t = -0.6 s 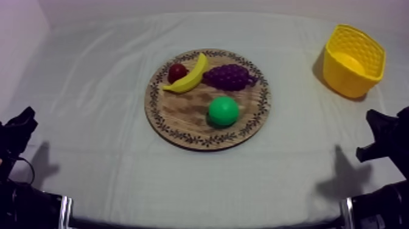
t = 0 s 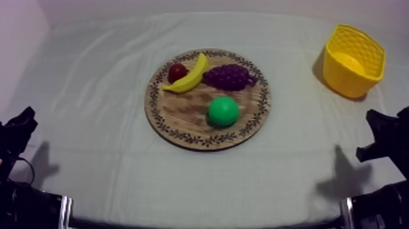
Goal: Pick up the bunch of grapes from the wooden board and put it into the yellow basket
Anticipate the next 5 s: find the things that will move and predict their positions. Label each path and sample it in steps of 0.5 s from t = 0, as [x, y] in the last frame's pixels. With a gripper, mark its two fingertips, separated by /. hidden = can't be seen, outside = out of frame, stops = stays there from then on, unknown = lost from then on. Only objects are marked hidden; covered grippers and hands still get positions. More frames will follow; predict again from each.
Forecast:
robot's right gripper: [376, 119]/[377, 118] [375, 119]/[375, 119] [389, 76]/[389, 76] [379, 2]/[379, 2] outside [275, 27]/[279, 16] [255, 56]/[266, 26] [236, 76]/[246, 48] [231, 84]/[242, 59] [234, 77]/[241, 61] [258, 30]/[269, 16]

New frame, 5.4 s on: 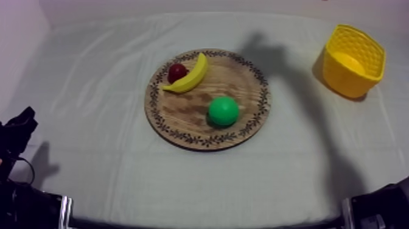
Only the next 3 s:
robot's right gripper: outside outside [362, 17]/[383, 16] [370, 18]/[397, 19] [386, 7]/outside [403, 23]/outside [385, 89]/[386, 89]

